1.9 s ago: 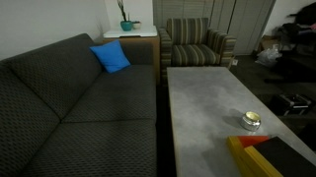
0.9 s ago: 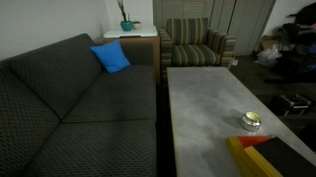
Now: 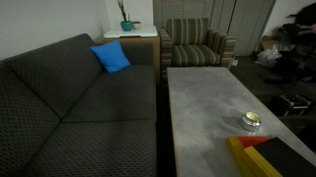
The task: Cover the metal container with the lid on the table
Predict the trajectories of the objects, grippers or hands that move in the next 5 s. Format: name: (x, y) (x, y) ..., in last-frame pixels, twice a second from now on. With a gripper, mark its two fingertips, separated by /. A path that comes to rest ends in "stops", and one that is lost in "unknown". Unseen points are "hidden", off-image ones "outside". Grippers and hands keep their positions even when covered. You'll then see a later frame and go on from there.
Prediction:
gripper: outside outside/(303, 133) (307, 132)/(292, 134) (303, 134)/(285, 136) (300, 143)/(280, 145) (293, 145)/(272, 145) (293, 145)/(272, 145) (293, 145)/(272, 145) (291, 143)/(272, 142) (290, 141)/(274, 140) (291, 133)/(276, 132)

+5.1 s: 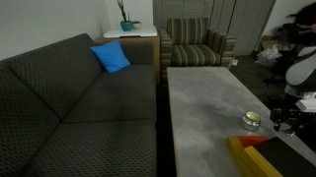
round metal lid: (285, 130) (283, 120) (273, 115) (263, 111) (262, 118) (262, 119) (259, 114) (259, 112) stops
gripper: (293, 130)/(277, 130) (288, 116)/(274, 116) (274, 113)/(262, 114) (268, 109)/(256, 111) (268, 117)/(255, 118) (267, 118)/(254, 120) (265, 113)/(252, 114) (272, 110)/(260, 111) (265, 109)/(253, 110) stops

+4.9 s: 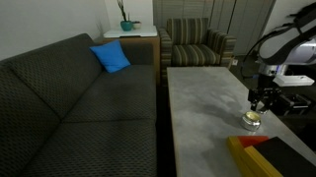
round metal lid: (259, 110) (259, 110) (256, 111) (253, 112) (253, 114) (254, 115) (253, 116) stops
gripper: (265, 109)/(254, 110) (265, 109)/(254, 110) (261, 110)/(250, 111) (258, 111)/(246, 112) (261, 113)/(248, 115) (261, 113)/(249, 114) (261, 113)/(249, 115) stops

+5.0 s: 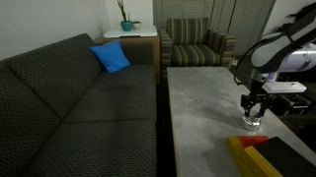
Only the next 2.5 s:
gripper: (260, 115)/(247, 116) (260, 115)/(247, 116) (260, 115)/(247, 116) (261, 115)/(246, 116) (263, 114)/(245, 115) (258, 106)/(241, 108)

